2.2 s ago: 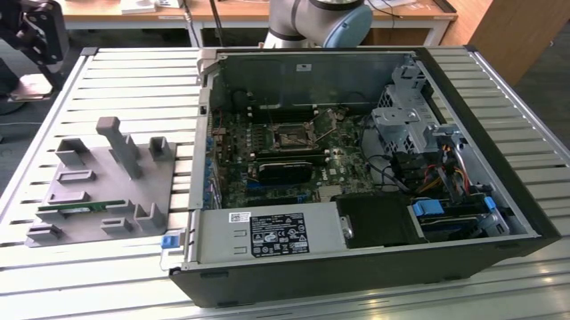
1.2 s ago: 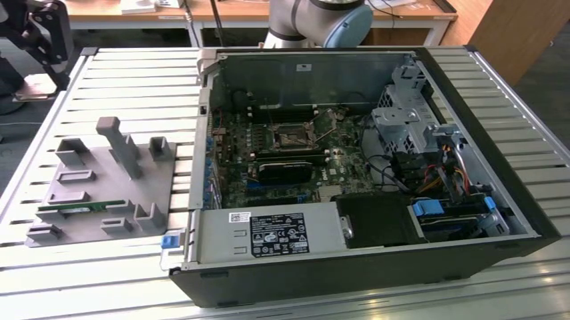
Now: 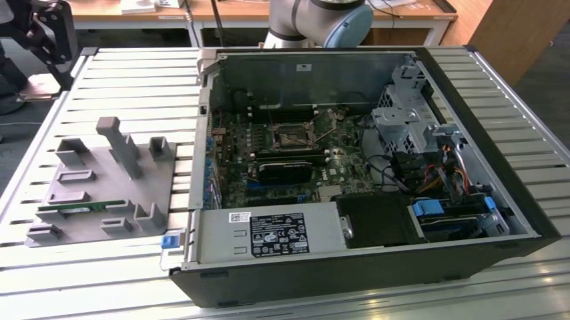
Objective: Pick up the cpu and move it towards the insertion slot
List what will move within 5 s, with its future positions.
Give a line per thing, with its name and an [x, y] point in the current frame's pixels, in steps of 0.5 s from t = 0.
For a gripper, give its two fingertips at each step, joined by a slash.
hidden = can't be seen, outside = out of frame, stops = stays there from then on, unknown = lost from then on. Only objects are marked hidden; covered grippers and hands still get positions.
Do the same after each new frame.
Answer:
square metallic CPU: [40, 86] [42, 86] [44, 86] [46, 86] [51, 86] [57, 86] [63, 86] [69, 85] [76, 85] [82, 85] [87, 85]
black two-finger gripper: [22, 89]/[67, 85] [24, 88]/[68, 85] [26, 88]/[70, 85] [27, 88]/[72, 85] [32, 88]/[77, 85] [38, 88]/[82, 85] [44, 88]/[88, 85] [49, 88]/[94, 85] [56, 88]/[100, 85] [62, 88]/[106, 85] [68, 88]/[111, 85]

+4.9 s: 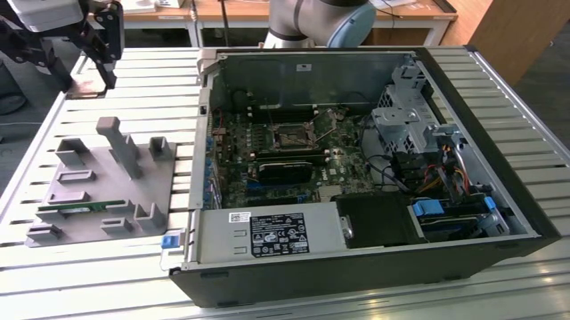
square metallic CPU: [86, 85] [90, 85] [94, 85] [97, 85] [101, 85] [104, 85] [108, 84] [112, 84] [116, 84] [120, 84] [123, 84]
black two-finger gripper: [67, 88]/[110, 85] [71, 88]/[114, 85] [74, 88]/[118, 85] [78, 88]/[122, 85] [81, 88]/[125, 85] [85, 87]/[128, 85] [88, 87]/[132, 84] [92, 87]/[136, 84] [96, 87]/[139, 84] [100, 87]/[143, 84] [104, 87]/[146, 84]

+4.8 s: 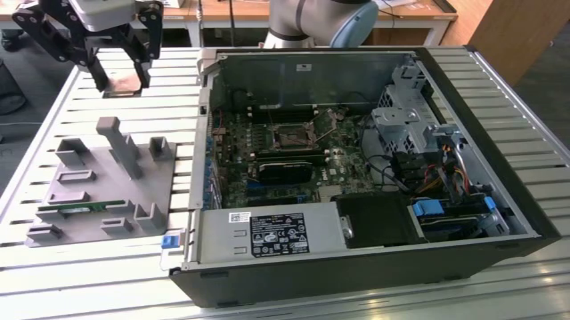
square metallic CPU: [122, 84] [125, 84] [129, 84] [132, 84] [135, 84] [138, 84] [142, 84] [147, 83] [153, 83] [159, 83] [166, 83]
black two-finger gripper: [102, 87]/[145, 84] [106, 87]/[148, 84] [109, 87]/[151, 84] [112, 87]/[154, 84] [115, 86]/[157, 84] [118, 86]/[161, 84] [122, 86]/[164, 84] [127, 86]/[169, 84] [134, 86]/[175, 84] [140, 86]/[181, 84] [147, 86]/[188, 84]

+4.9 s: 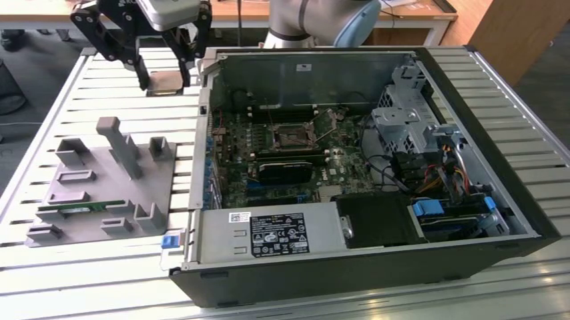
square metallic CPU: [165, 83] [173, 82] [182, 82] [191, 82] [198, 80] [205, 79] [212, 78] [219, 76] [225, 74] [230, 72] [236, 71]
black two-finger gripper: [145, 86]/[186, 84] [153, 86]/[194, 84] [162, 85]/[202, 83] [171, 85]/[211, 83] [178, 84]/[218, 81] [185, 83]/[225, 80] [192, 82]/[232, 79] [199, 80]/[239, 78] [205, 79]/[244, 76] [212, 77]/[250, 75] [217, 75]/[256, 73]

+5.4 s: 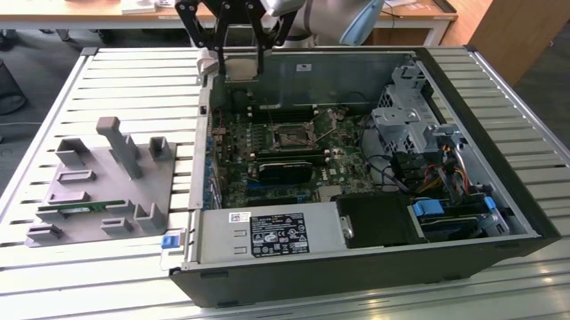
square metallic CPU: [241, 69] [246, 67] [254, 65] [261, 63] [266, 61] [269, 58] [272, 55] [274, 52] [278, 49] [284, 47] [290, 46]
black two-finger gripper: [222, 73]/[260, 71] [227, 71]/[265, 69] [236, 69]/[273, 67] [243, 67]/[280, 65] [248, 64]/[285, 63] [251, 62]/[288, 61] [254, 58]/[290, 58] [256, 55]/[292, 55] [260, 53]/[296, 52] [266, 51]/[301, 50] [273, 49]/[307, 48]

